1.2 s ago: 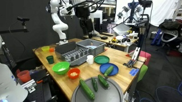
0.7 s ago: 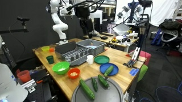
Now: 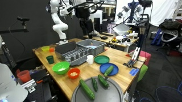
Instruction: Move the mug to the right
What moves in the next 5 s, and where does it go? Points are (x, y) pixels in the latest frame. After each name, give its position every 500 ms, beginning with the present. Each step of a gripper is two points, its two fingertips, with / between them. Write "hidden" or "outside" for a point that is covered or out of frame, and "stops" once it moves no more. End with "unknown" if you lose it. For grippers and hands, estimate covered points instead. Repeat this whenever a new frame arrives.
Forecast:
gripper: (91, 38)/(86, 35) (91, 46)/(84, 43) (92, 46)/(84, 43) (91, 46)/(83, 44) (92, 49)/(84, 47) (93, 51)/(85, 49) (92, 53)/(84, 51) (91, 59)/(84, 56) (90, 61)/(82, 59) (91, 62)/(83, 60) (91, 63)/(84, 61)

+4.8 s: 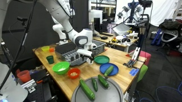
white mug: (90, 59) (90, 59) (90, 60) (91, 60) (92, 59) (90, 62) (90, 64) (91, 65) (91, 66) (92, 68) (92, 70)
gripper: (91, 63)/(84, 61) (91, 63)/(86, 62) (89, 63)/(88, 62) (90, 62)/(89, 62) (91, 62)/(91, 61) (90, 65)/(89, 65) (92, 66)/(91, 66) (92, 66)/(91, 66) (94, 68)/(94, 69) (96, 70)/(95, 71) (96, 70)/(95, 71)

